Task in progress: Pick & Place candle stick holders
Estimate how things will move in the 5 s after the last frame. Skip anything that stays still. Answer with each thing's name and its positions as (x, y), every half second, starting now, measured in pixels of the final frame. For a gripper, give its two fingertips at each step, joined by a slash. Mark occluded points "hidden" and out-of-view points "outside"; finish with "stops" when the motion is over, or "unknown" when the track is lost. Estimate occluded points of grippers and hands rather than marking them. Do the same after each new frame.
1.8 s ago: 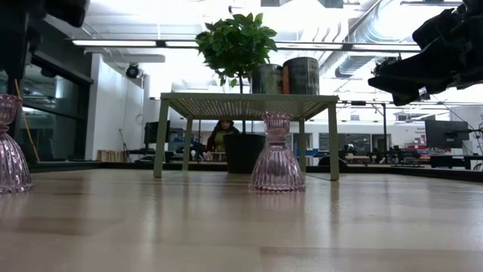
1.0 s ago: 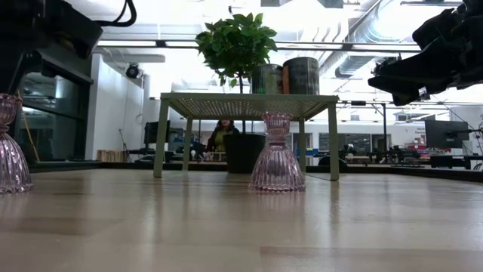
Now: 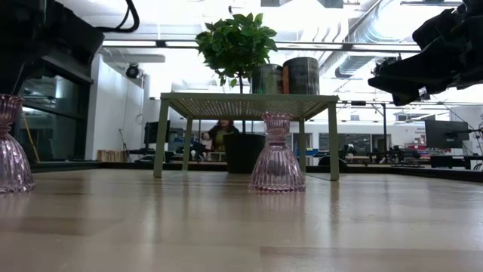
pink glass candlestick holder: (4, 144) (9, 131) (56, 100) (130, 58) (170, 49) (187, 62) (204, 76) (203, 73) (204, 76) stops
robot's left gripper: (2, 114)/outside (2, 105)/(0, 104) (23, 72)/(22, 70) (123, 31)/(123, 29) (173, 30)/(174, 28) (193, 56)/(194, 55) (199, 69)/(200, 68) (197, 62)/(198, 61) (199, 68)/(200, 67) stops

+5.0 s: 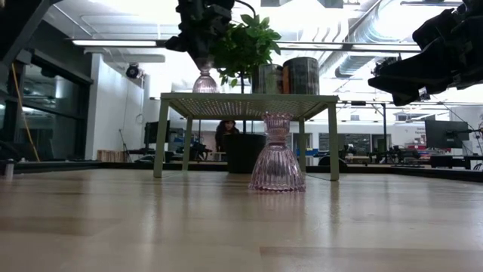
pink glass candlestick holder: (205, 78) (205, 78) (204, 78) (204, 79) (201, 71) (204, 50) (195, 59) (191, 70) (195, 72) stops
robot's left gripper: (200, 70)/(201, 69) (200, 69)/(201, 68) (200, 69)/(201, 68) (200, 69)/(201, 68) (197, 64)/(198, 64) (197, 37)/(197, 36) (189, 51)/(190, 50) (184, 60)/(184, 59) (190, 62)/(191, 62) (192, 64)/(192, 64) (193, 66)/(195, 63)

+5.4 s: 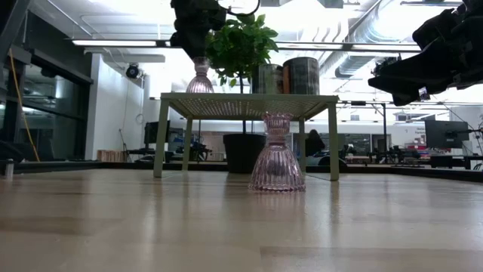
pink glass candlestick holder: (201, 78) (201, 78) (201, 78) (201, 78) (201, 78) (201, 78) (201, 78) (201, 78) (201, 78) (204, 79) (216, 82)
robot's left gripper: (198, 67)/(201, 65) (199, 66)/(202, 64) (196, 38)/(199, 36) outside (185, 24)/(186, 24) (198, 57)/(198, 57) (198, 67)/(198, 67) (192, 71)/(192, 71) (189, 75)/(189, 75) (195, 83)/(195, 83) (205, 85)/(205, 85)

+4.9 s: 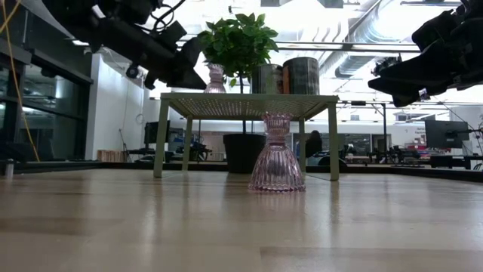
pink glass candlestick holder: (216, 82) (219, 82) (222, 84) (224, 85) (226, 85) (226, 85) (226, 85) (226, 86) (226, 86) (228, 86) (230, 87)
robot's left gripper: (205, 84)/(205, 84) (208, 86)/(208, 86) (213, 90)/(213, 90) (218, 87)/(218, 87) (223, 82)/(223, 82) (227, 82)/(227, 82) (233, 81)/(233, 81) (222, 87)/(222, 87) (217, 89)/(217, 89) stops

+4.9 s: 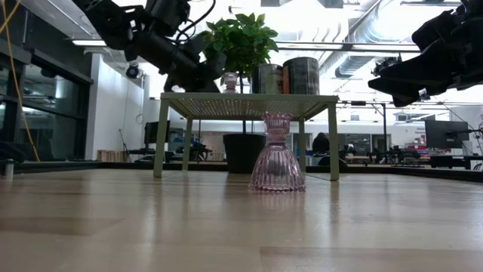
robot's left gripper: (219, 93)/(219, 93) (212, 77)/(212, 77) (192, 62)/(192, 62) (164, 61)/(164, 61) (146, 34)/(146, 34) outside (118, 5)/(118, 5) (129, 28)/(129, 28) (131, 34)/(131, 34) stops
robot's right gripper: (379, 74)/(368, 83) (379, 74)/(368, 83) (379, 74)/(368, 83) (379, 74)/(368, 83) (383, 56)/(371, 73) outside/(381, 22) outside/(379, 9) (457, 23)/(446, 44) outside outside outside

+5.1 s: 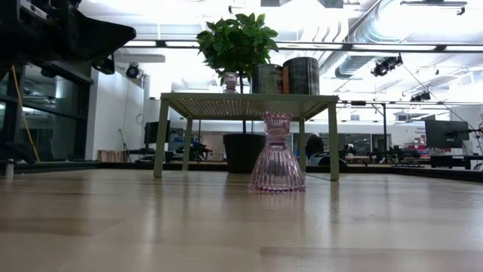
amber glass candlestick holder: hidden hidden hidden (481, 156) (481, 155) (481, 155) (474, 155) (460, 154) (452, 154) (445, 154) (442, 154)
robot's right gripper: outside outside outside outside outside (460, 134)/(457, 135) (474, 140)/(467, 140) (468, 150)/(461, 148) (431, 144)/(430, 143) (414, 137)/(414, 137) (414, 138)/(414, 137)

